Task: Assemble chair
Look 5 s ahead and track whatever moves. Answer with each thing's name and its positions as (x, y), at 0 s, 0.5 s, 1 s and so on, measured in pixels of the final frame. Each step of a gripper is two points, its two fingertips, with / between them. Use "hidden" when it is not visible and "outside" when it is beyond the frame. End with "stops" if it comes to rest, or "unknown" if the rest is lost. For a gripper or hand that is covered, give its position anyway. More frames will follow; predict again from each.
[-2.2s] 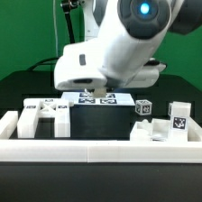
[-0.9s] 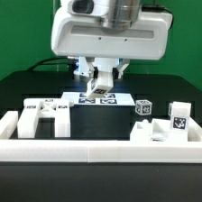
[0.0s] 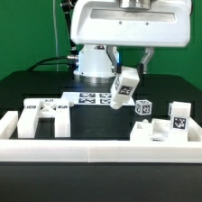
white chair leg: (125, 87) (133, 89) (144, 95) (145, 102) (140, 102) (131, 104) (135, 104) (140, 103) (145, 103) (143, 103) (141, 104)
gripper: (119, 71)/(135, 72) (130, 75)/(147, 74) (136, 80)/(153, 79) (139, 86)/(157, 85) (133, 83)/(151, 83) (124, 86)/(142, 85) (129, 82)/(147, 80) (135, 85)/(152, 83) (137, 86)/(154, 84) (137, 87)/(154, 84) (128, 85)/(146, 84)

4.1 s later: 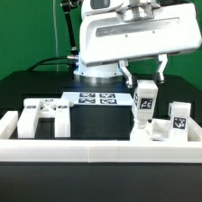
white chair leg: (145, 103) (142, 103) (140, 104) (139, 104) (143, 104) (147, 104) (146, 107) (146, 111) (146, 114) (145, 114) (144, 114)
gripper: (137, 86)/(154, 84) (137, 87)/(154, 84) (129, 85)/(146, 84) (132, 86)/(149, 85) (137, 86)/(153, 84) (139, 88)/(156, 85) (139, 90)/(155, 88) (138, 94)/(155, 91) (138, 98)/(155, 96) (138, 97)/(155, 96) (128, 99)/(164, 96)

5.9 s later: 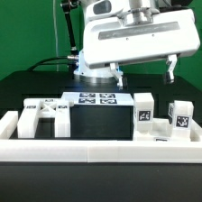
white chair leg: (144, 114) (144, 114) (144, 114) (144, 114) (144, 114) (144, 114) (144, 114) (144, 114) (145, 113) (151, 115) (155, 115)
white chair seat with attached leg: (166, 128) (166, 128) (166, 128) (166, 128) (166, 128) (166, 128) (166, 128) (168, 128) (170, 125) (173, 128) (174, 129)
gripper: (127, 87)/(164, 83) (130, 94)/(166, 84) (126, 93)/(162, 85) (120, 93)/(156, 86) (122, 98)/(160, 91) (126, 105)/(163, 98) (132, 106)/(155, 101) (136, 105)/(152, 102) (137, 102)/(153, 101) (146, 102)/(157, 103) (154, 103)/(161, 104)

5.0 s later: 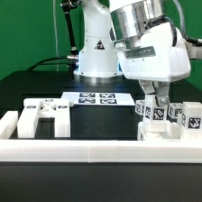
white chair leg: (155, 115) (154, 116) (153, 116) (153, 116) (153, 116) (152, 116) (151, 117) (153, 118) stops
gripper: (154, 103)/(161, 104) (142, 104)/(172, 103) (139, 106)/(176, 101) (137, 107)/(173, 100) (141, 109)/(166, 103) (143, 107)/(160, 104) (142, 108)/(158, 107) (146, 108)/(158, 108) (147, 108)/(158, 109) (140, 106)/(175, 105) (140, 108)/(179, 104)

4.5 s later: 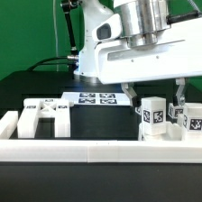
gripper: (140, 106)/(175, 105) (140, 108)/(179, 104) (139, 109)/(174, 102) (147, 108)/(163, 104) (146, 107)/(163, 105) (143, 107)/(160, 107) (143, 107)/(158, 108) (135, 108)/(173, 107) (137, 109)/(174, 105) (140, 110)/(172, 105) (149, 108)/(163, 106)

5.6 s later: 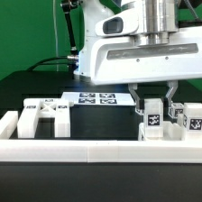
gripper: (145, 109)/(163, 107) (147, 108)/(162, 109) (147, 107)/(159, 109) (138, 107)/(175, 109) (135, 108)/(174, 107) (137, 108)/(173, 106) (147, 108)/(163, 107) (146, 108)/(163, 108) (150, 107)/(162, 109) (152, 107)/(160, 109) (144, 106)/(171, 110)

